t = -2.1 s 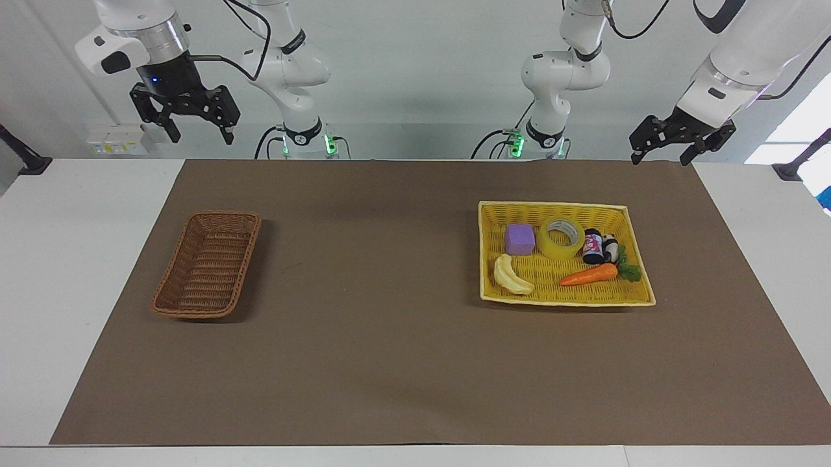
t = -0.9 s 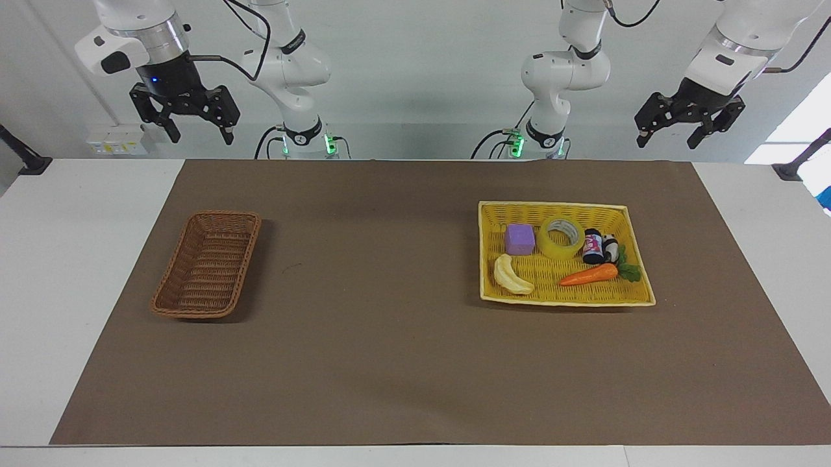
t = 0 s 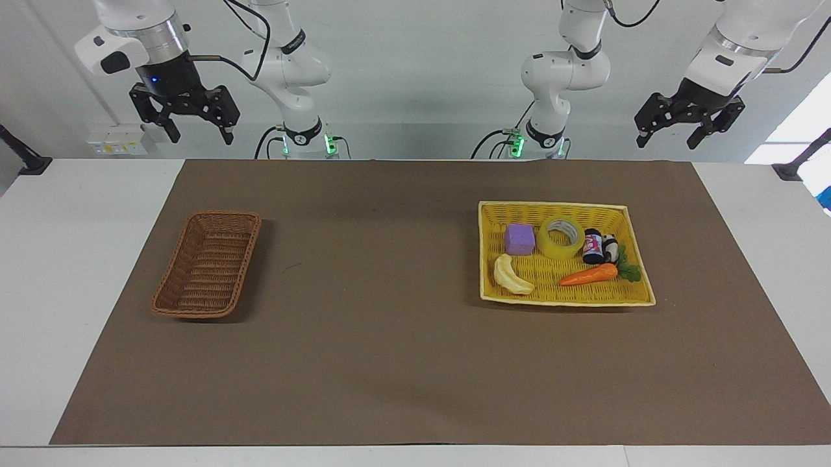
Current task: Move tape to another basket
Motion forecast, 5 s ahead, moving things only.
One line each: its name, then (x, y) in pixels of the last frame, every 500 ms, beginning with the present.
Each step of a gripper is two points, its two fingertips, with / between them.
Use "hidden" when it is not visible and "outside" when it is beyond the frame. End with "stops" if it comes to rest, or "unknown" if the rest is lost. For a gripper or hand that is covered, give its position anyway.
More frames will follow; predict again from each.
yellow tape roll: (561, 237) (561, 237) (561, 237) (561, 237) (561, 237) (561, 237) (561, 237) (561, 238) (561, 238) (572, 231) (569, 212)
robot's left gripper: (644, 140)/(691, 140) (643, 141)/(690, 141) (643, 141)/(690, 141) (640, 145)/(686, 145) (615, 186)/(652, 182) (592, 212)/(623, 203) (574, 222)/(599, 214) (563, 237)/(576, 233) (570, 236)/(577, 234) (586, 226)/(593, 224) (582, 214)/(590, 212)
robot's right gripper: (179, 139)/(228, 141) (179, 139)/(228, 141) (179, 139)/(228, 141) (179, 139)/(228, 141) (179, 139)/(228, 141) (179, 139)/(228, 141) (179, 139)/(228, 141) (179, 139)/(228, 141) (179, 139)/(228, 141) (180, 140)/(229, 141) (235, 157)/(282, 154)

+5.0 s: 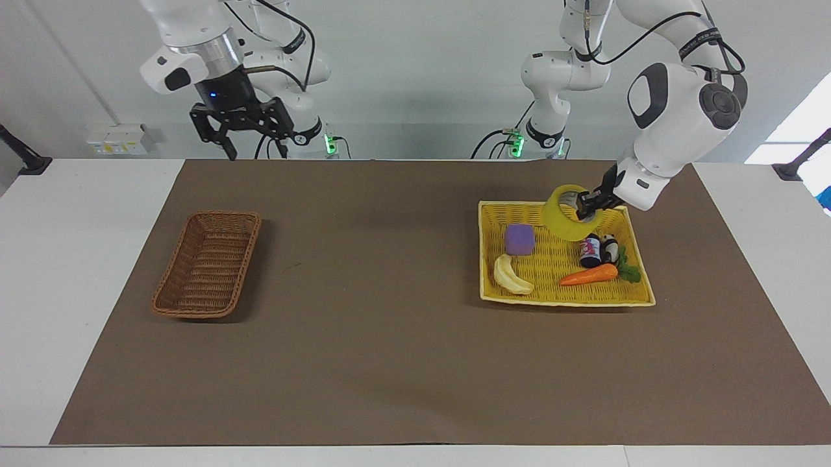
yellow tape roll: (571, 213) (512, 199) (465, 186) (439, 179) (410, 177) (403, 181) (381, 189) (317, 208) (253, 227) (224, 243) (219, 253)
robot's left gripper: (584, 214)/(592, 212) (512, 205)/(520, 205) (455, 188)/(463, 189) (436, 186)/(444, 187) (421, 181)/(429, 183) (409, 179)/(428, 183) (396, 173)/(423, 178) (404, 177)/(429, 177) (480, 208)/(504, 201) (561, 211)/(593, 210) (610, 184)/(652, 187)
robot's right gripper: (230, 156)/(278, 153) (339, 166)/(381, 158) (383, 178)/(419, 167) (383, 188)/(416, 171) (382, 186)/(413, 169) (389, 186)/(394, 183) (374, 194)/(375, 194) (311, 218)/(311, 218) (234, 232)/(234, 232) (218, 254)/(218, 254) (216, 259)/(217, 259)

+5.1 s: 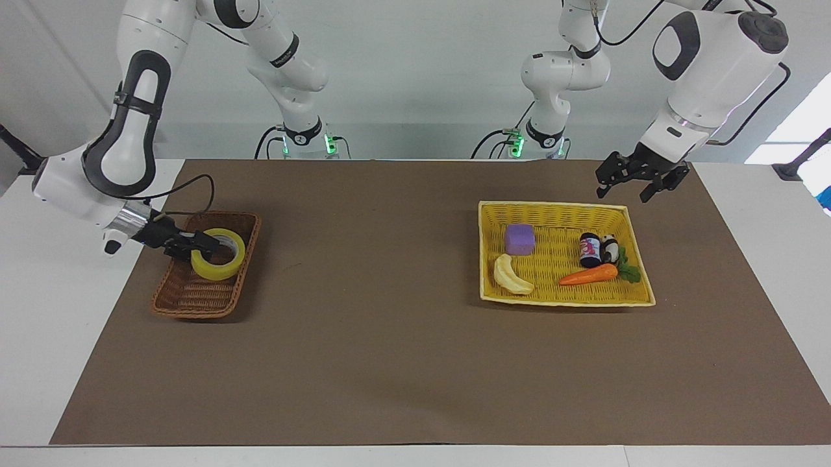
robot's left gripper: (613, 180)/(656, 183) (625, 169)/(670, 172) (635, 175)/(680, 177) (634, 175)/(680, 178) (644, 157)/(692, 159) stops
robot's right gripper: (215, 260)/(217, 259) (211, 263)/(217, 260) (185, 270)/(209, 259) (151, 268)/(190, 252) (178, 227)/(225, 222) (220, 168)/(267, 171) (191, 131)/(239, 138) (188, 132)/(237, 136) (188, 131)/(237, 134) (184, 132)/(233, 136) (178, 132)/(228, 135)

